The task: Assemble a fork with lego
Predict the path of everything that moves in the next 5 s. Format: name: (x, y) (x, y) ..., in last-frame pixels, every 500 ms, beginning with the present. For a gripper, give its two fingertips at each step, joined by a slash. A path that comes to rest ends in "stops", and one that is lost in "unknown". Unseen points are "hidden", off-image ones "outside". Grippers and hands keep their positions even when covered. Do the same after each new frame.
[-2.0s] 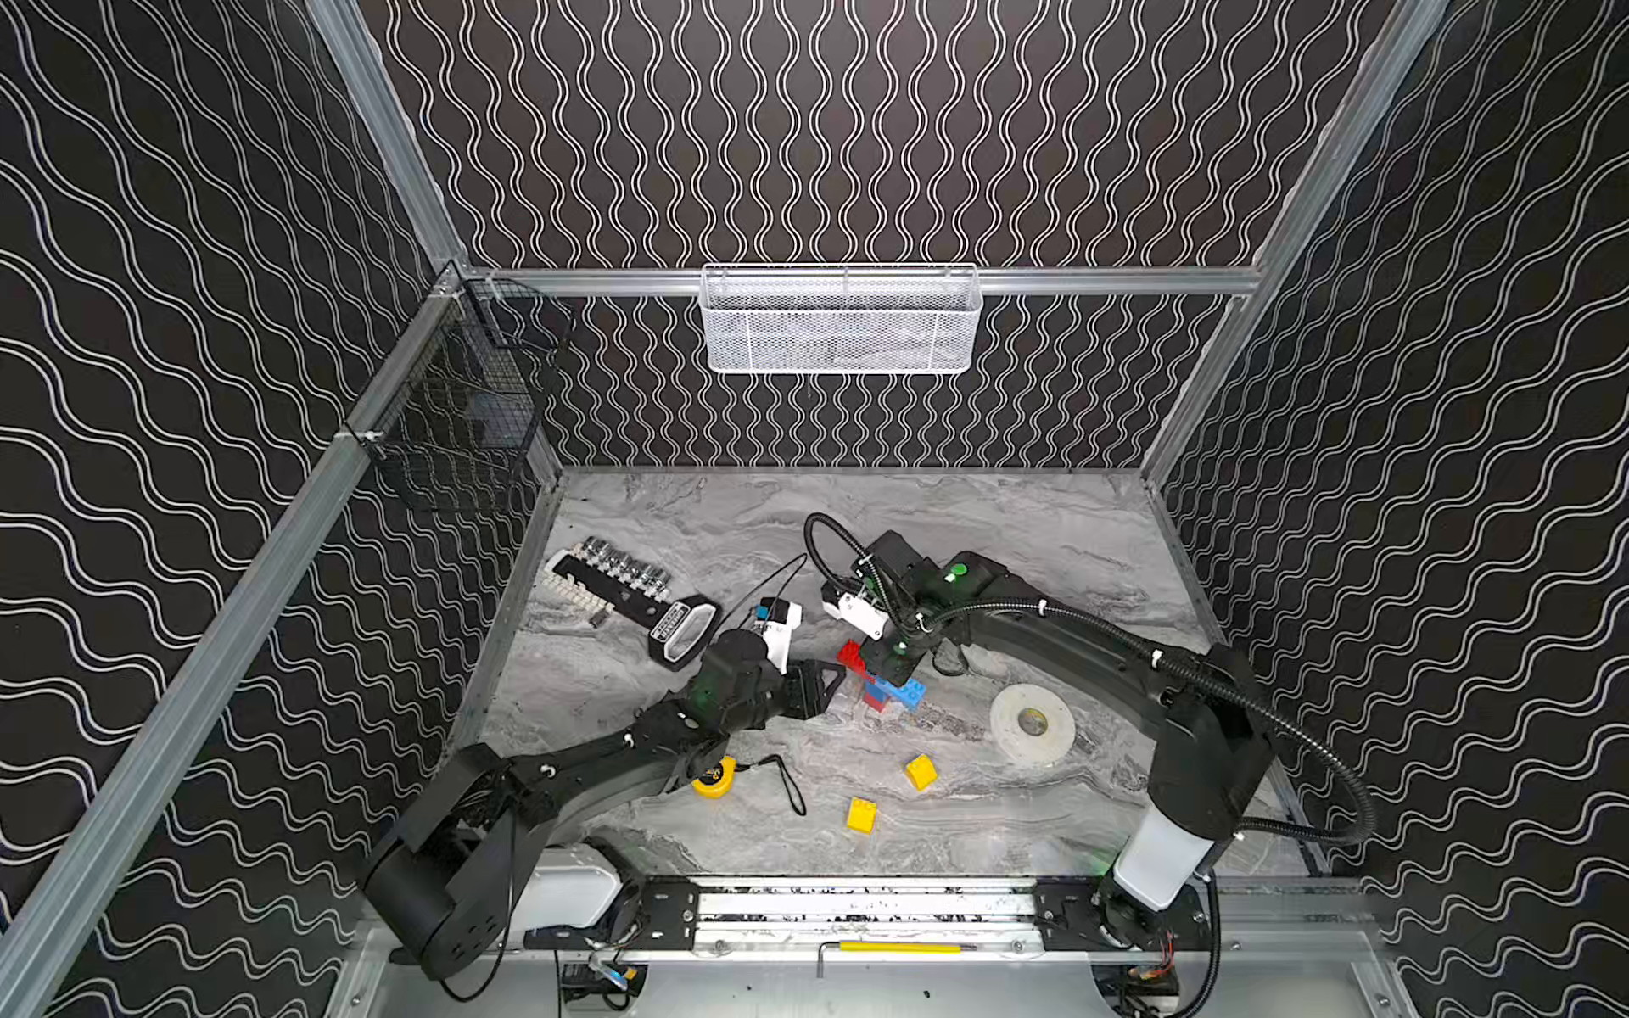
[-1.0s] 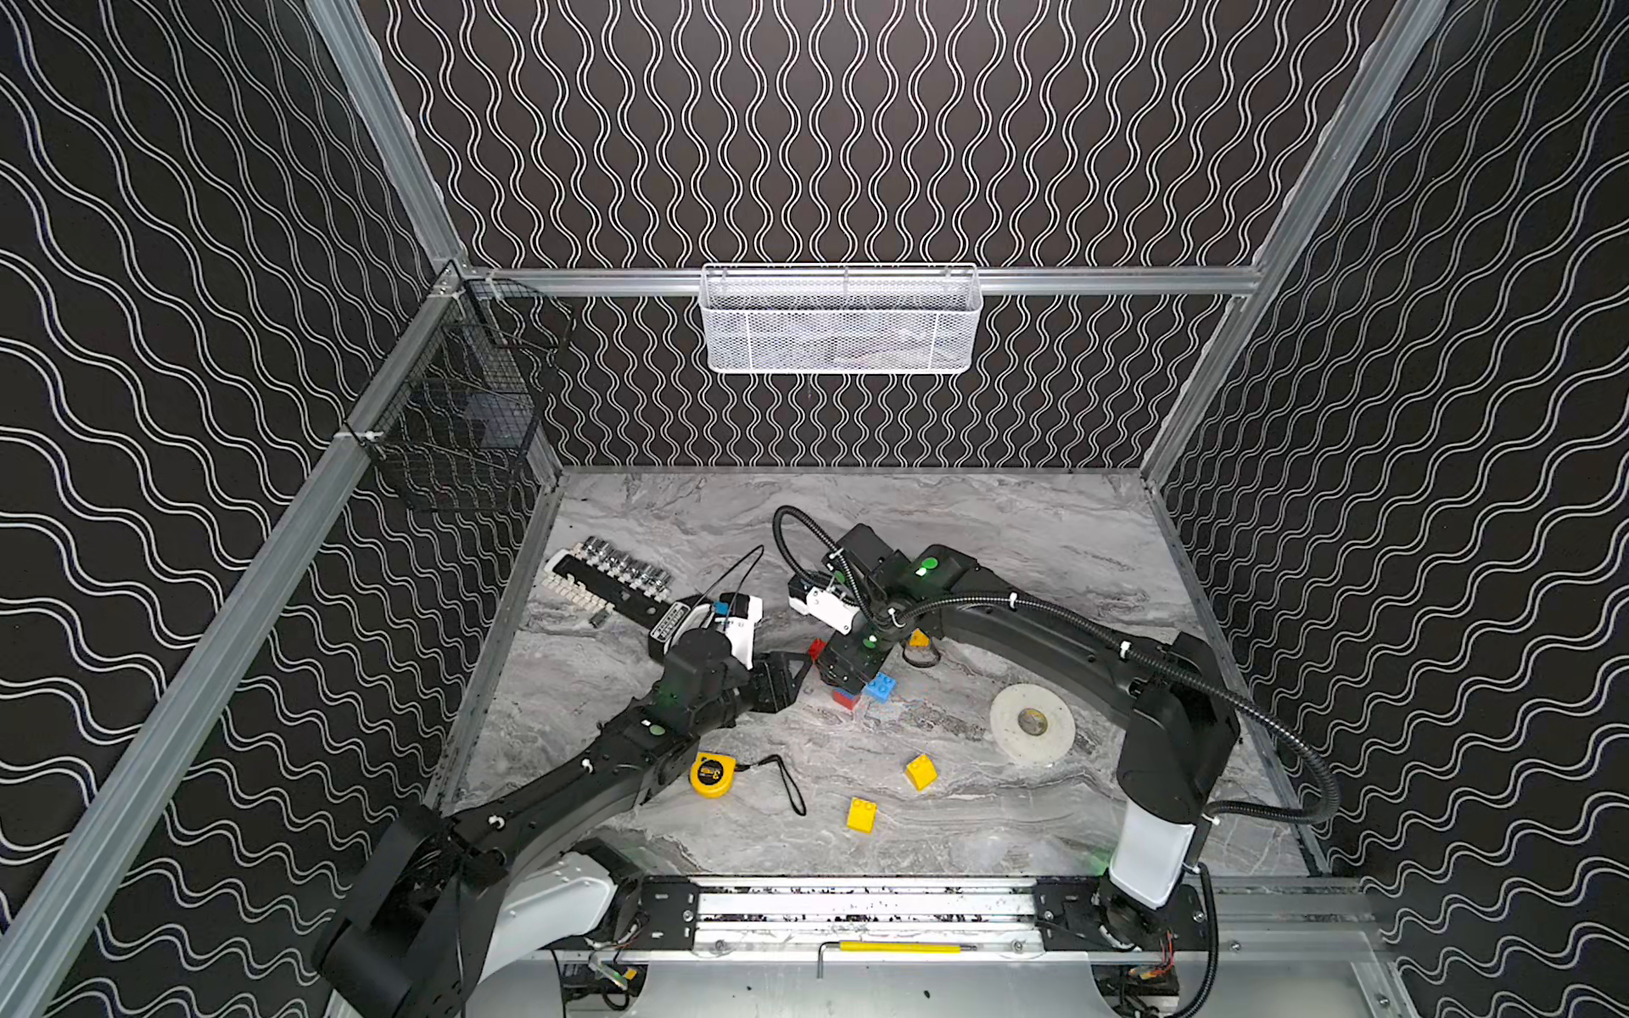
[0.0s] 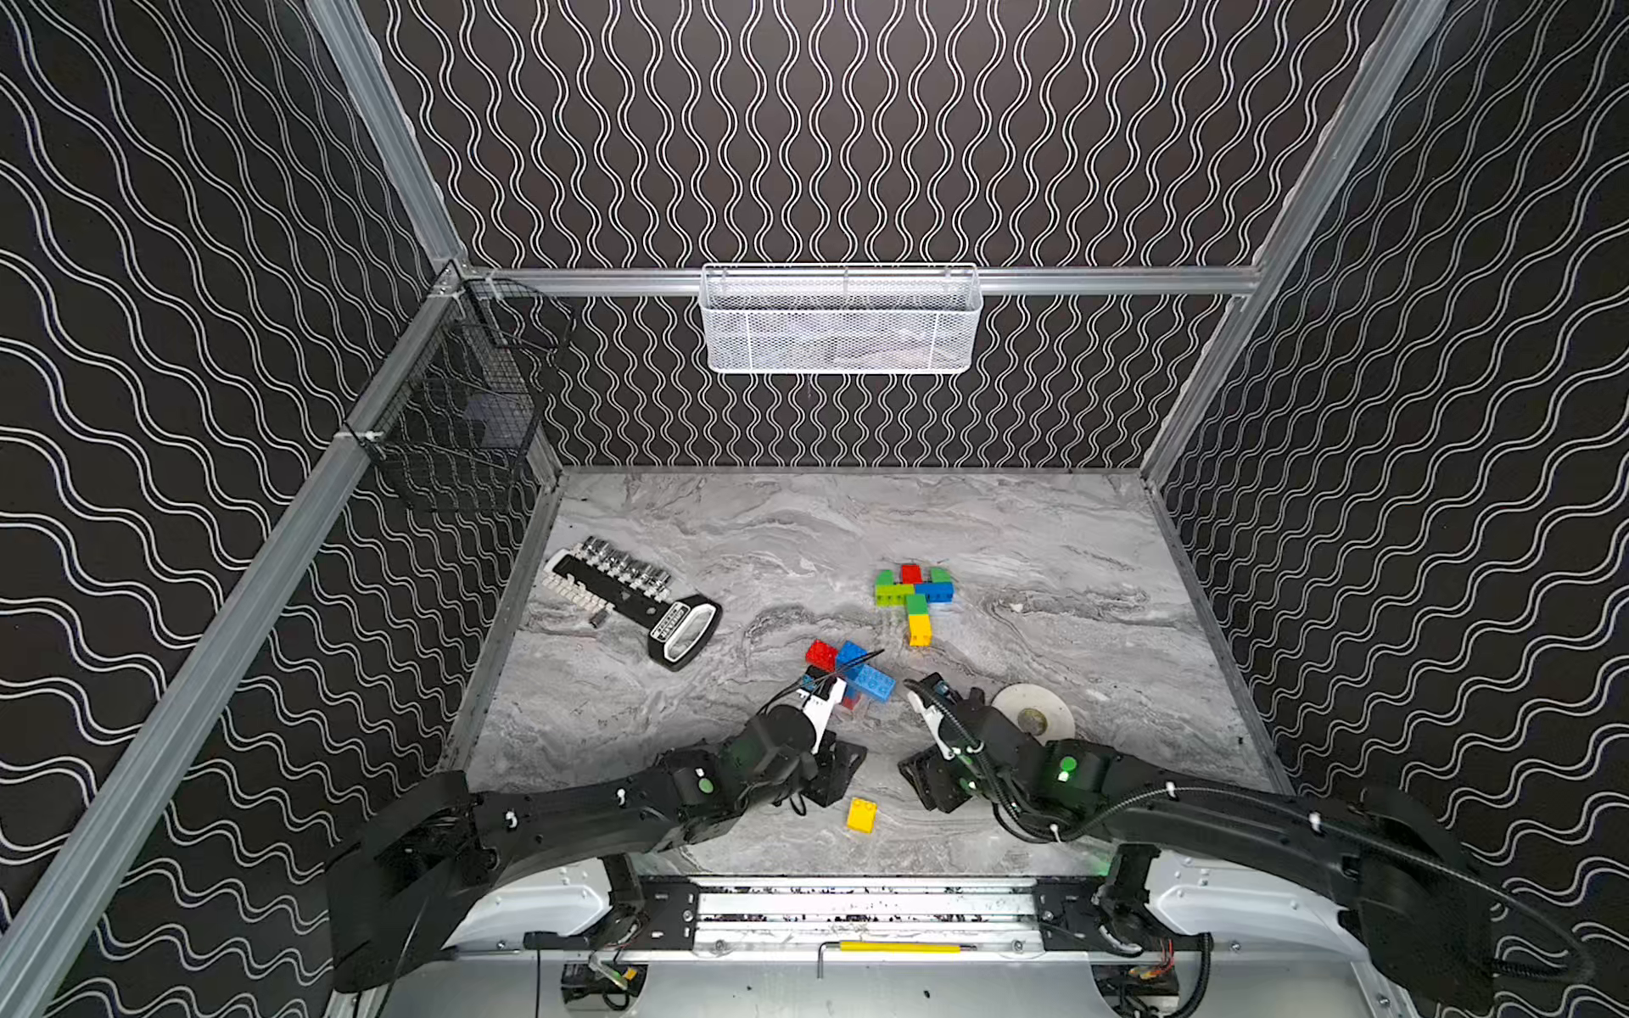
yellow lego brick: hidden hidden hidden (924, 712) (907, 680) (900, 667) (893, 665) (893, 668) (890, 670) stops
robot's left gripper: (836, 738)/(866, 754) (843, 735)/(873, 750) (846, 733)/(876, 748) (820, 658)/(856, 671) (817, 625)/(844, 629) (837, 633)/(858, 636) (837, 649)/(854, 651) stops
robot's right gripper: (901, 767)/(937, 744) (909, 773)/(938, 759) (910, 767)/(927, 759) (911, 711)/(928, 700) (904, 677)/(919, 663) (880, 668)/(893, 654) (884, 669)/(896, 654) (889, 667)/(902, 652) (880, 686)/(891, 671) stops

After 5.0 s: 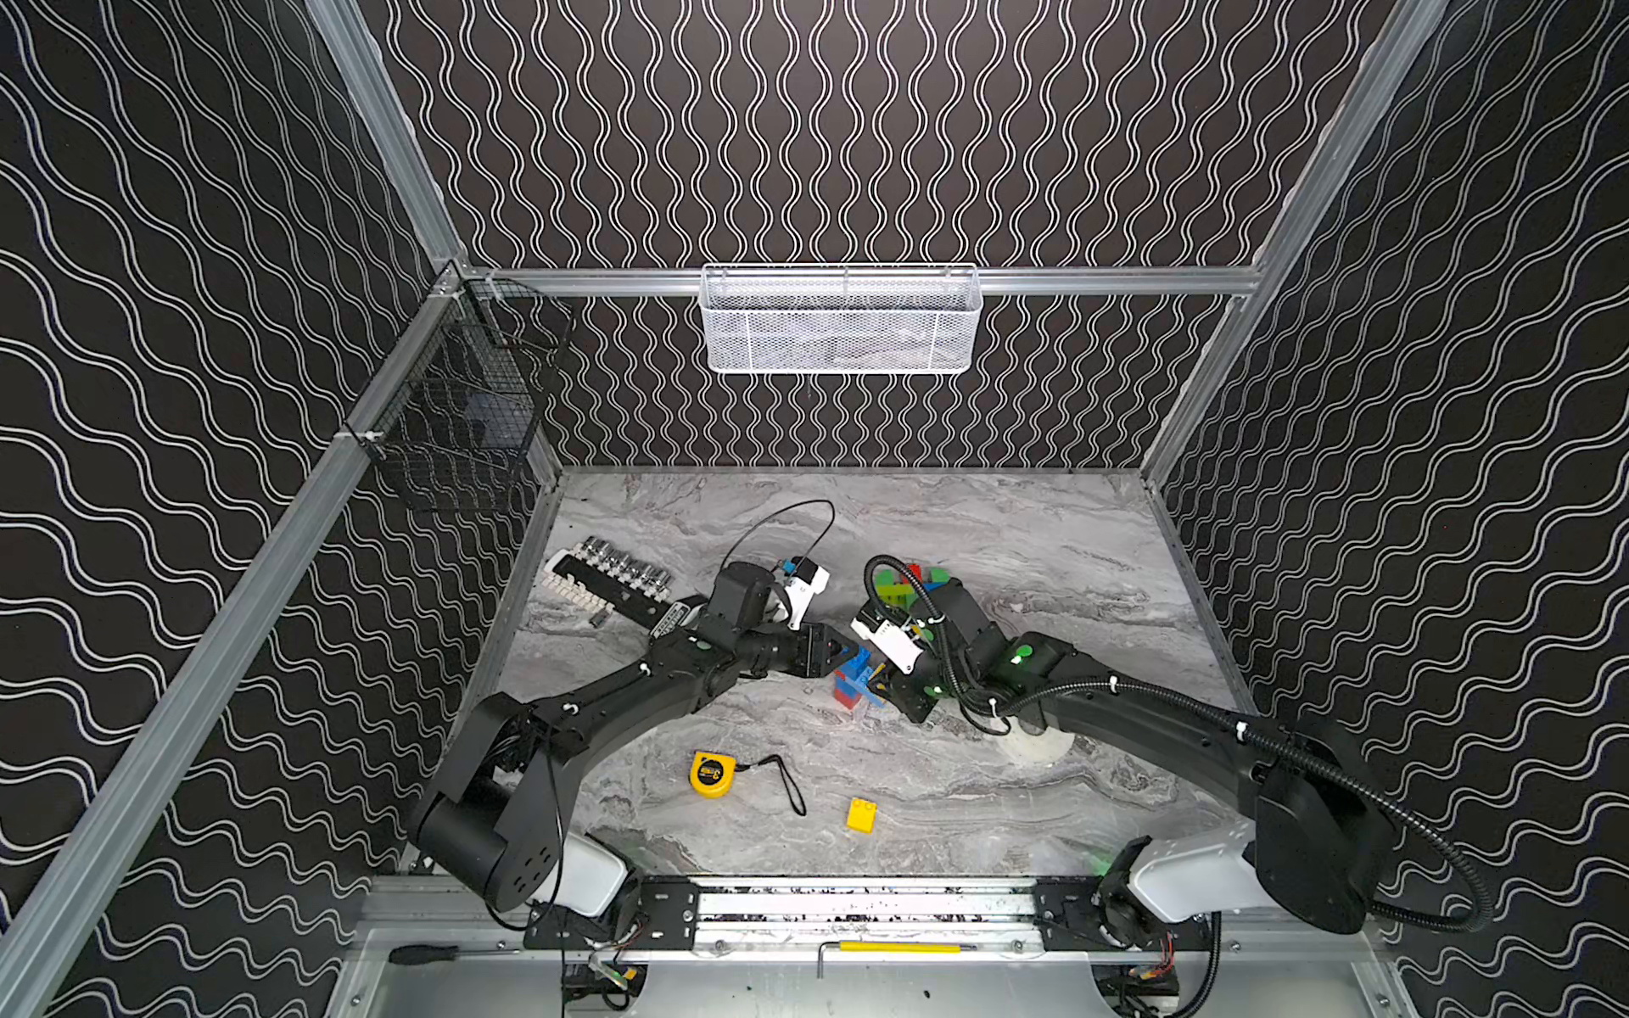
robot's right gripper: (871, 686)/(883, 671) (872, 688)/(883, 672) (870, 687)/(882, 671) (865, 674)/(901, 635) (890, 663)/(934, 663) (887, 656)/(926, 673) (879, 670)/(908, 693) (875, 667)/(887, 692) (873, 666)/(880, 686) (874, 667)/(879, 684) (894, 634)/(922, 649)

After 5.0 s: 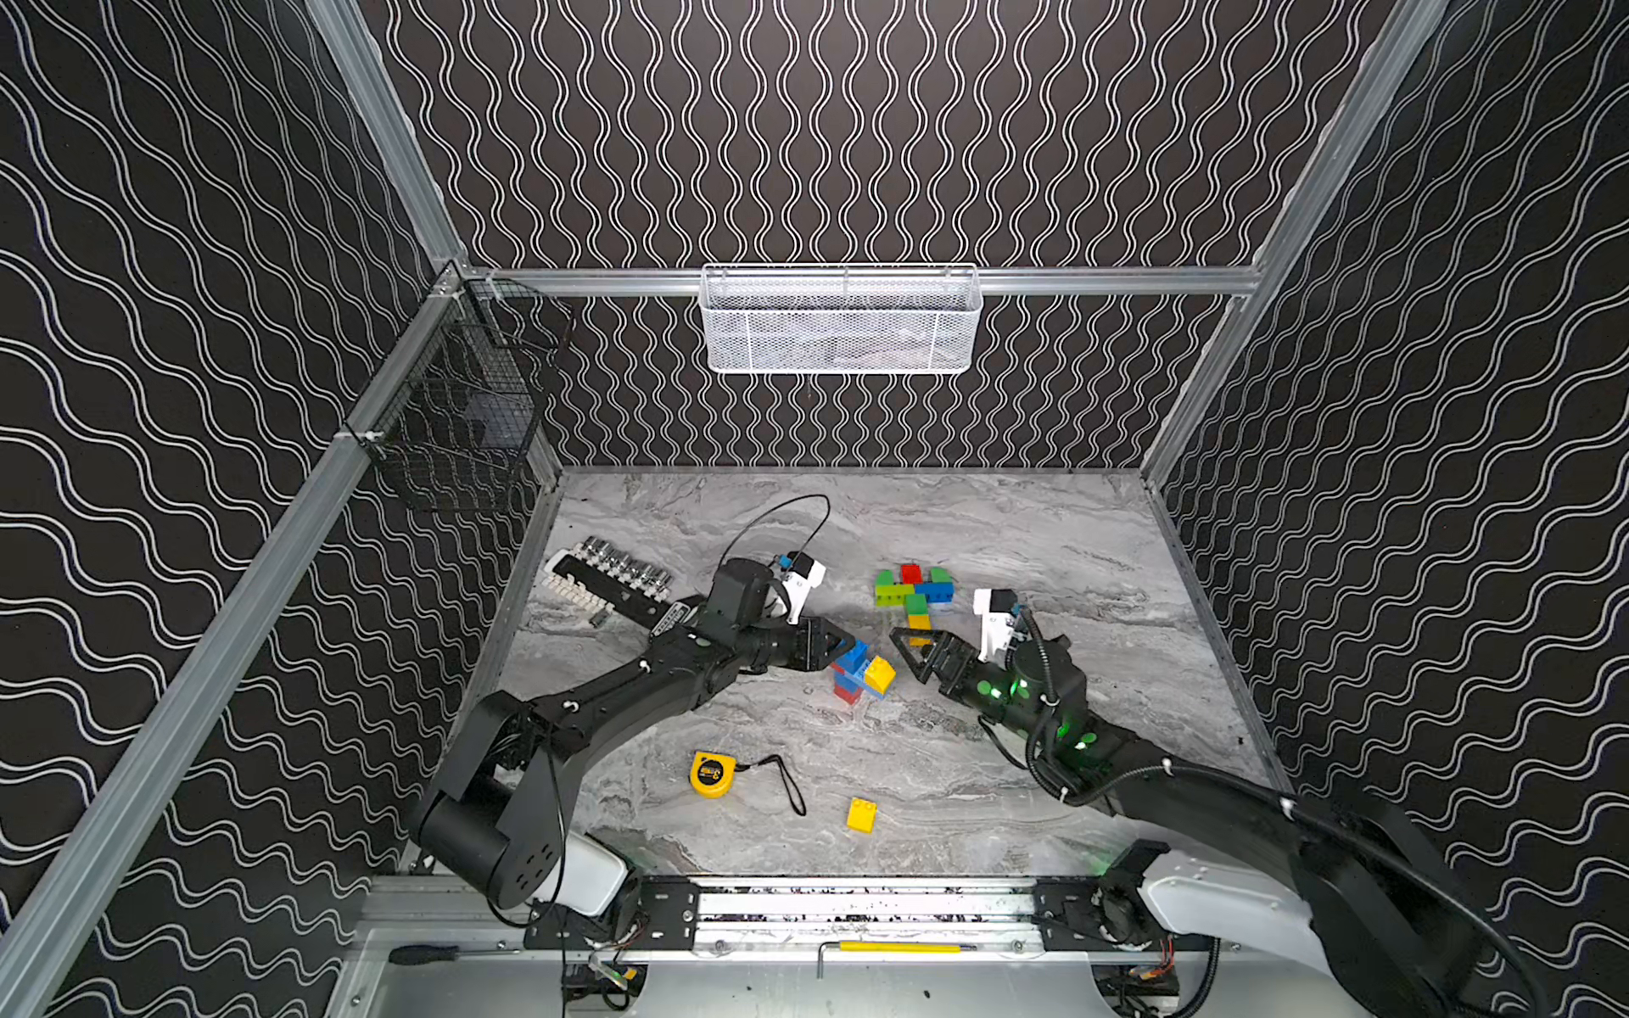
red and blue lego assembly: (848, 669) (866, 676) (919, 708) stops
yellow lego brick: (878, 674) (888, 674) hidden hidden (954, 741) stops
robot's left gripper: (838, 642)/(851, 643) (831, 628)/(852, 629) (826, 625)/(847, 627) (794, 671)/(828, 680) (785, 693)/(819, 700) (751, 726)/(791, 729) (745, 742)/(784, 744) (746, 742)/(784, 744) (746, 744)/(784, 746) (762, 716)/(806, 720) (853, 668)/(902, 695)
robot's right gripper: (894, 634)/(922, 649) (907, 672)/(955, 665) (874, 764)/(918, 733) (877, 767)/(922, 739) (844, 799)/(892, 775) (846, 797)/(897, 807) (852, 800)/(890, 813) (851, 799)/(882, 809) (852, 803)/(877, 810) (869, 785)/(892, 790) (1007, 741)/(1028, 753)

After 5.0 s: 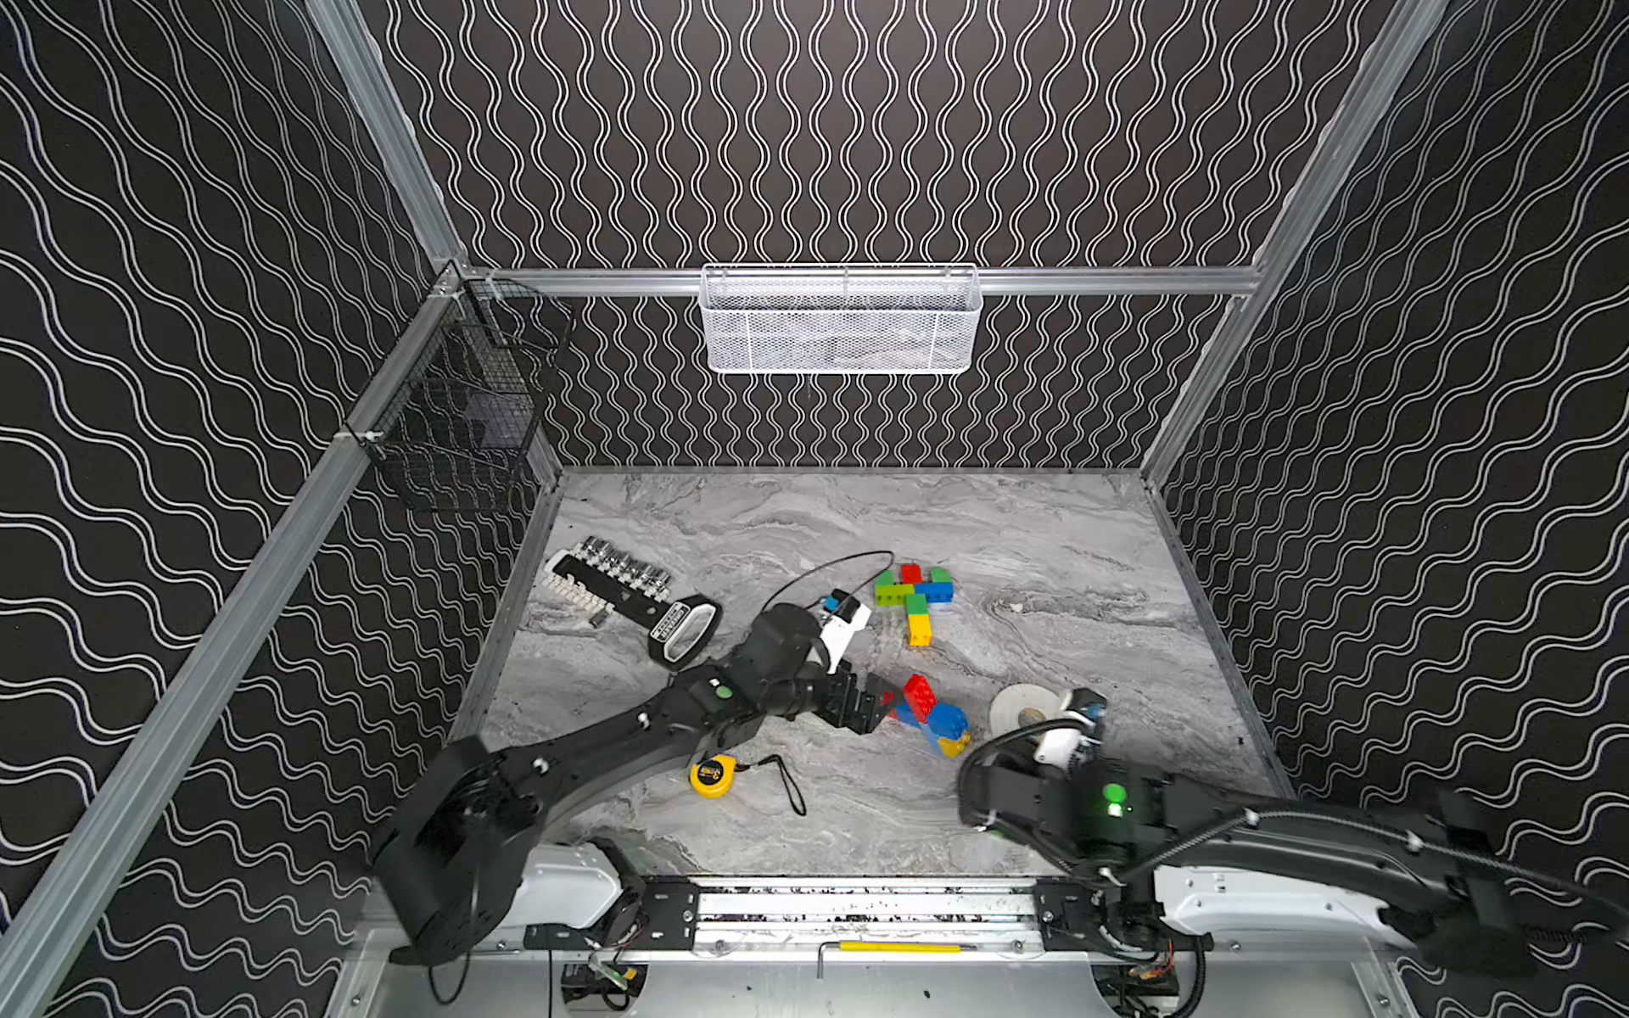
yellow lego brick: (954, 741) (954, 741) (951, 741) (947, 750) (941, 774) (939, 779) (933, 775) stops
yellow lego brick: hidden (995, 743) (976, 740) (979, 743) (988, 760) (978, 808) (961, 793) (956, 802) (953, 812) (943, 797) (944, 782)
robot's left gripper: (853, 668)/(902, 695) (872, 664)/(916, 685) (859, 663)/(877, 666) (876, 687)/(893, 691) (867, 688)/(884, 692) (879, 674)/(896, 680) (887, 683)/(903, 690) stops
robot's right gripper: (1007, 741)/(1028, 753) (992, 729)/(1007, 742) (976, 725)/(989, 738) (968, 715)/(981, 727) (981, 726)/(996, 739) (977, 794)/(993, 809) (957, 774)/(972, 789) (969, 777)/(986, 790) (940, 793)/(960, 798) (931, 782)/(951, 785) (926, 764)/(945, 766)

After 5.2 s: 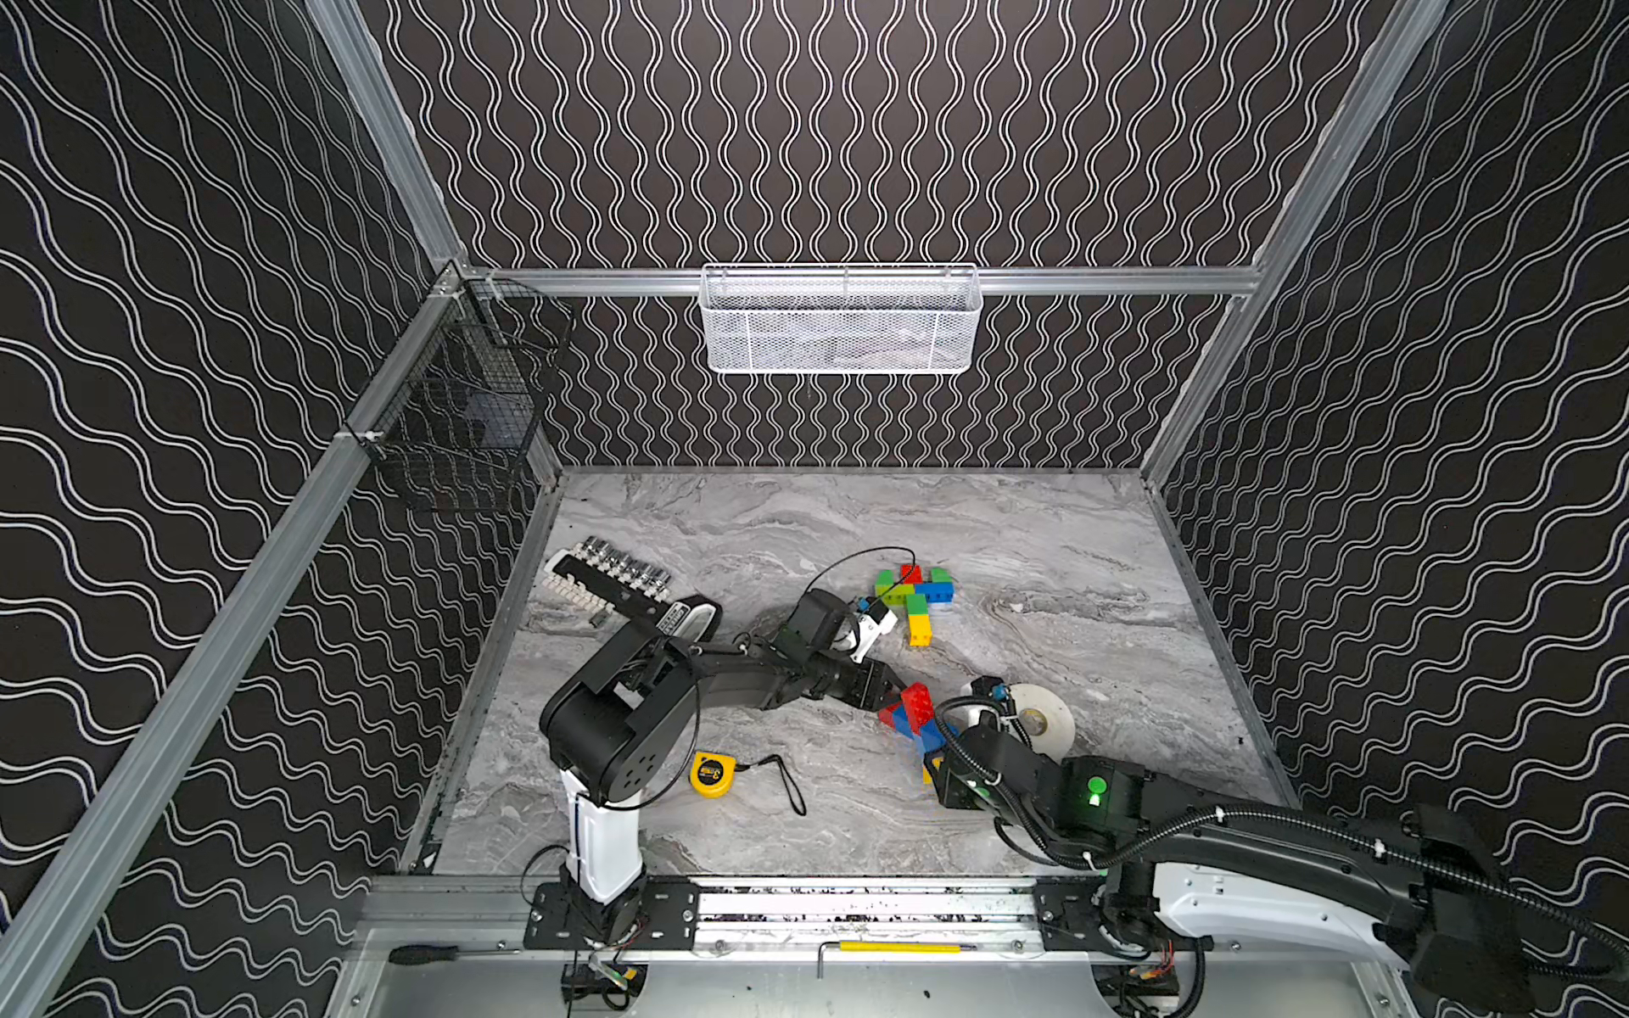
yellow lego brick: (947, 776) (965, 753) hidden hidden hidden hidden (975, 743) (972, 745) (970, 739) (977, 749) (995, 763)
robot's left gripper: (892, 688)/(908, 695) (890, 689)/(906, 695) (866, 673)/(892, 683) (841, 693)/(855, 697) (851, 700)/(865, 705) (844, 696)/(859, 700) (832, 690)/(860, 694) (856, 705)/(873, 708) stops
robot's right gripper: (927, 758)/(947, 760) (952, 744)/(972, 747) (981, 759)/(1001, 768) (968, 739)/(987, 747) (960, 734)/(980, 739) (960, 734)/(980, 739) (973, 734)/(991, 741) (965, 731)/(979, 740) (965, 725)/(979, 734) (970, 721)/(985, 731) (977, 725)/(1018, 745)

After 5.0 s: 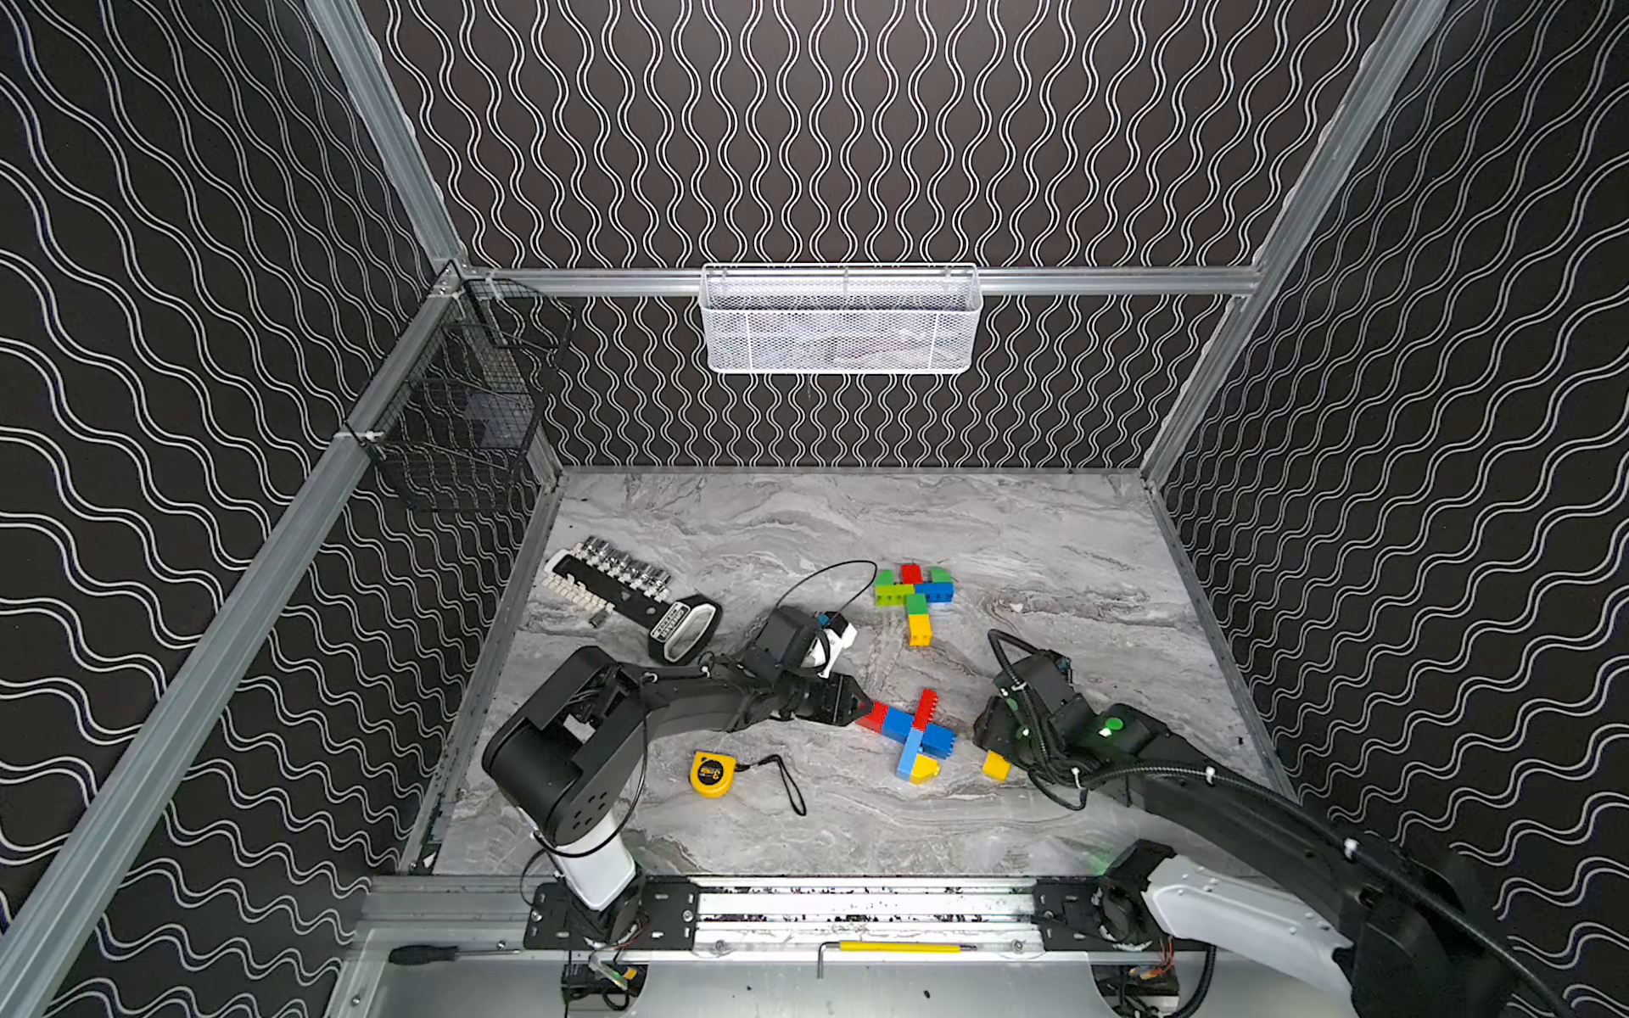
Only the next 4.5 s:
red and blue lego assembly: (909, 730) (909, 730) (909, 729) (907, 719) (897, 702) (887, 690) (875, 681) stops
yellow lego brick: (924, 766) (924, 766) (923, 765) (920, 756) (913, 738) (900, 720) (886, 707) stops
yellow lego brick: (995, 763) (995, 797) stops
robot's right gripper: (977, 725)/(1018, 745) (938, 727)/(966, 747) (930, 723)/(950, 742) (928, 706)/(946, 724) (918, 683)/(935, 701) (898, 660)/(916, 676) (869, 645)/(886, 660) (847, 647)/(865, 661) (841, 645)/(860, 659) (849, 642)/(873, 654)

